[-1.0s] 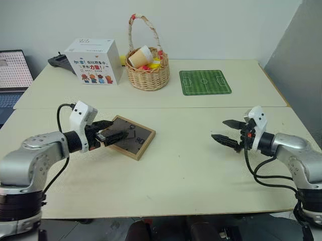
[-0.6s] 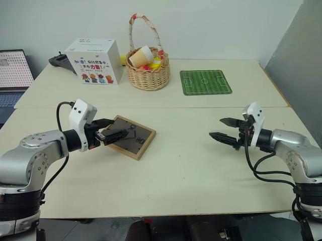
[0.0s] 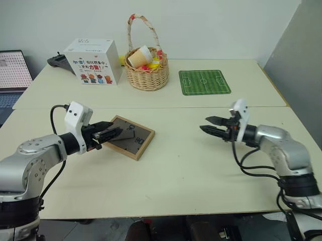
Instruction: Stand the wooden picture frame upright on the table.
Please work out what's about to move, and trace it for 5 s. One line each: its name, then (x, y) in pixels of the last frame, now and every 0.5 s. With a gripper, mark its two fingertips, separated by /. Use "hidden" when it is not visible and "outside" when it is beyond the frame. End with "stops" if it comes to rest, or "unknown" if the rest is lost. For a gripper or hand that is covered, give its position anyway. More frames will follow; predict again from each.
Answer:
wooden picture frame: (126, 137) (126, 137) (125, 137) (141, 139) (161, 146) (166, 154) (171, 159) (176, 162) (176, 162) (176, 162) (168, 158)
left gripper: (114, 123)/(123, 130) (98, 143)/(100, 145) (111, 150)/(113, 152) (127, 154)/(128, 156) (141, 162)/(142, 164) (143, 163)/(144, 165) (150, 156)/(151, 158) (155, 155)/(156, 157) (141, 164)/(144, 167) (152, 172)/(155, 175) (168, 171)/(165, 174)
right gripper: (205, 118)/(199, 127) (162, 118)/(161, 120) (146, 127)/(146, 128) (159, 138)/(159, 139) (184, 153)/(183, 155) (192, 156)/(192, 158) (186, 146)/(186, 148) (195, 155)/(194, 157) (198, 155)/(197, 156) (195, 163)/(195, 164) (186, 164)/(186, 165)

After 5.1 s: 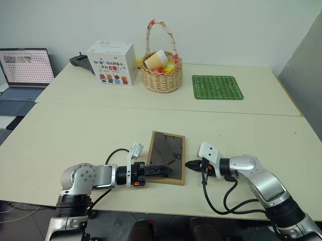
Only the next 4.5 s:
wooden picture frame: (167, 158) (159, 157) (164, 136) (168, 129) (162, 130) (166, 136) (168, 137) (169, 137) (167, 134) (168, 125)
left gripper: (171, 171)/(166, 174) (163, 172)/(159, 174) (165, 155)/(162, 158) (168, 151)/(164, 154) (164, 149)/(160, 153) (168, 153)/(165, 156) (156, 145)/(155, 147) (141, 133)/(143, 135) (137, 138)/(145, 145) (136, 141)/(151, 155)
right gripper: (185, 164)/(185, 165) (199, 146)/(198, 148) (175, 119)/(171, 138) (161, 104)/(156, 143) (213, 100)/(203, 125) (183, 108)/(180, 129) (182, 117)/(180, 133) (184, 125)/(181, 135) (175, 139)/(175, 141) (169, 150)/(170, 141)

